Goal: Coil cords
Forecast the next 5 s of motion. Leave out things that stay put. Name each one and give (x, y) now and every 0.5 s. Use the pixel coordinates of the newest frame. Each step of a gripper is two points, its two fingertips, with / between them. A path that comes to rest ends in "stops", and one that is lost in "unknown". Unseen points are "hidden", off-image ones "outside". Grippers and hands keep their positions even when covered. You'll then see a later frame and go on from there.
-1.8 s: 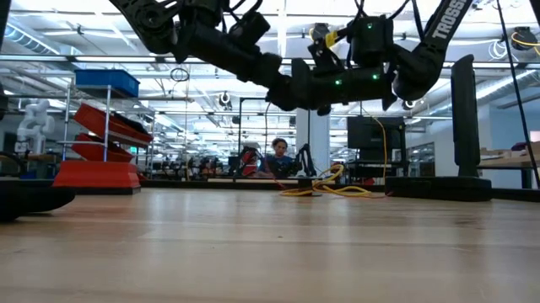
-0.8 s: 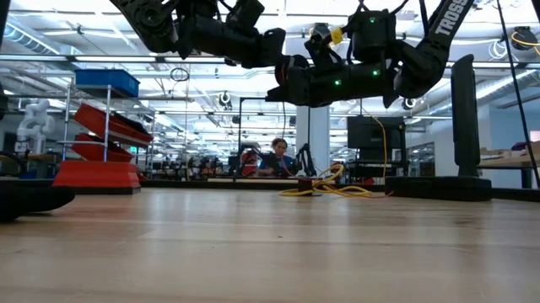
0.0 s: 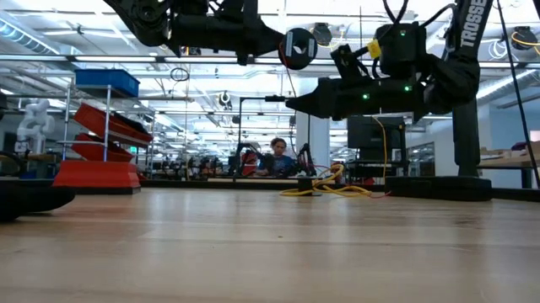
black spool with red cord: (298, 49) (281, 72) (263, 94) (264, 109) (276, 117) (281, 103) (280, 89) (281, 84) (282, 79) (283, 74) (284, 73)
robot's left gripper: (291, 41)/(291, 41) (285, 39)/(285, 39) (263, 78)/(263, 78) (263, 109)/(263, 109) (274, 105)/(274, 105) (281, 88)/(281, 88) (276, 77)/(276, 77) (275, 67)/(275, 67) (275, 64)/(275, 64) (277, 62)/(277, 62) (279, 60)/(279, 60)
robot's right gripper: (288, 104)/(288, 104) (292, 113)/(292, 113) (293, 118)/(293, 118) (289, 106)/(289, 106) (279, 94)/(279, 94) (277, 81)/(277, 81) (278, 78)/(279, 78) (274, 95)/(275, 95) (293, 92)/(294, 91) (296, 109)/(304, 108) (296, 99)/(301, 103)

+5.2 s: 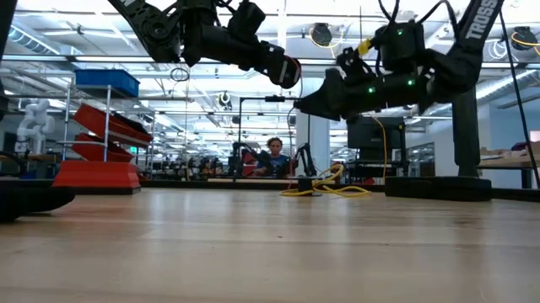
black spool with red cord: (285, 72) (287, 72) (287, 72) (288, 72) (284, 73) (279, 80) (264, 109) (250, 138) (265, 117) (280, 97) (285, 87)
robot's left gripper: (279, 60)/(279, 60) (280, 59)/(280, 59) (281, 60)/(281, 60) (281, 60)/(281, 60) (286, 59)/(286, 59) (274, 68)/(274, 68) (251, 103)/(251, 103) (254, 124)/(254, 124) (273, 111)/(273, 111) (281, 84)/(281, 84) (281, 78)/(281, 78)
robot's right gripper: (296, 105)/(301, 109) (286, 105)/(289, 108) (283, 101)/(283, 101) (255, 108)/(255, 108) (259, 133)/(259, 133) (273, 146)/(273, 146) (269, 146)/(269, 146) (265, 133)/(265, 133) (258, 118)/(258, 118) (259, 109)/(259, 109) (263, 99)/(263, 99)

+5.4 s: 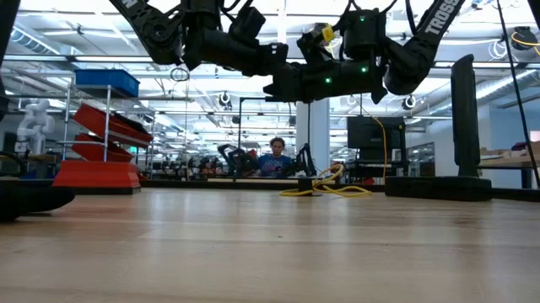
black spool with red cord: (289, 80) (293, 76) (297, 73) (302, 72) (305, 75) (307, 78) (307, 81) (306, 85) (306, 85) (306, 85) (309, 73)
robot's left gripper: (282, 67)/(282, 67) (287, 68)/(287, 68) (288, 61)/(288, 61) (296, 62)/(296, 62) (300, 70)/(300, 70) (300, 72)/(300, 72) (299, 75)/(299, 75) (299, 80)/(299, 80) (300, 80)/(300, 80) (300, 79)/(300, 79) (301, 72)/(301, 72)
robot's right gripper: (267, 89)/(267, 89) (271, 91)/(271, 91) (269, 97)/(269, 97) (277, 115)/(277, 115) (302, 129)/(302, 129) (297, 125)/(297, 125) (294, 124)/(295, 123) (304, 127)/(305, 126) (302, 118)/(302, 117) (294, 106)/(295, 107) (285, 104)/(286, 107)

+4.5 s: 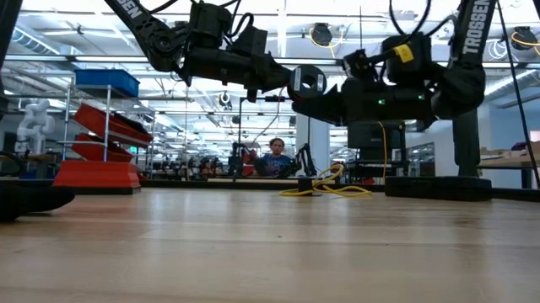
black spool with red cord: (306, 85) (309, 73) (310, 63) (310, 64) (310, 63) (308, 57) (307, 57) (308, 77) (300, 98) (290, 114) (281, 124)
robot's left gripper: (300, 79)/(300, 79) (301, 72)/(301, 72) (303, 58)/(303, 58) (303, 58)/(303, 58) (304, 60)/(304, 60) (304, 56)/(304, 56) (304, 54)/(304, 54) (305, 64)/(305, 64) (298, 90)/(298, 90) (285, 112)/(285, 112) (280, 116)/(280, 116)
robot's right gripper: (294, 106)/(295, 107) (285, 104)/(286, 107) (275, 99)/(277, 103) (272, 96)/(273, 99) (278, 105)/(277, 108) (270, 88)/(270, 92) (270, 91)/(270, 91) (288, 119)/(288, 119) (308, 138)/(308, 138) (317, 134)/(317, 134) (295, 114)/(295, 114)

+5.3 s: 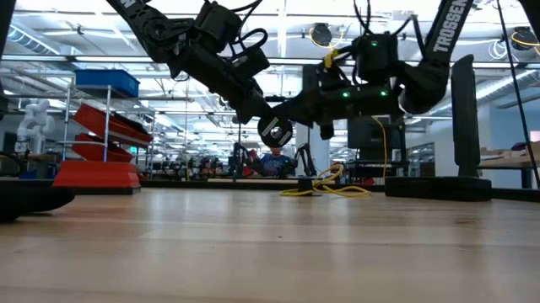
black spool with red cord: (275, 130) (262, 169) (261, 181) (254, 186) stops
robot's left gripper: (277, 116)/(277, 116) (267, 151)/(267, 151) (265, 174)/(265, 175) (262, 177)/(262, 185) (257, 163)/(258, 170) (263, 113)/(265, 117) (253, 47)/(253, 46) (220, 11)/(218, 7) (177, 15)/(173, 9) (149, 28)/(145, 21) (152, 39)/(149, 33)
robot's right gripper: (276, 110)/(276, 110) (274, 122)/(274, 122) (280, 133)/(280, 133) (286, 138)/(286, 138) (288, 139)/(288, 139) (302, 102)/(302, 102) (342, 28)/(342, 28) outside outside outside outside

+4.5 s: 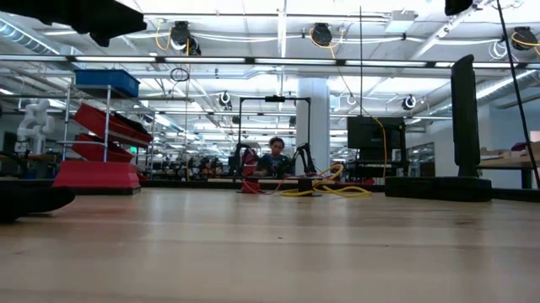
robot's left gripper: (149, 28)/(145, 21) (152, 39)/(149, 33) (151, 49)/(148, 43) (148, 48)/(145, 42) (146, 44)/(144, 38) (138, 38)/(136, 32) stops
robot's right gripper: outside outside (441, 2)/(434, 8) (429, 24)/(424, 30) outside (428, 23)/(424, 26) (431, 20)/(427, 24) stops

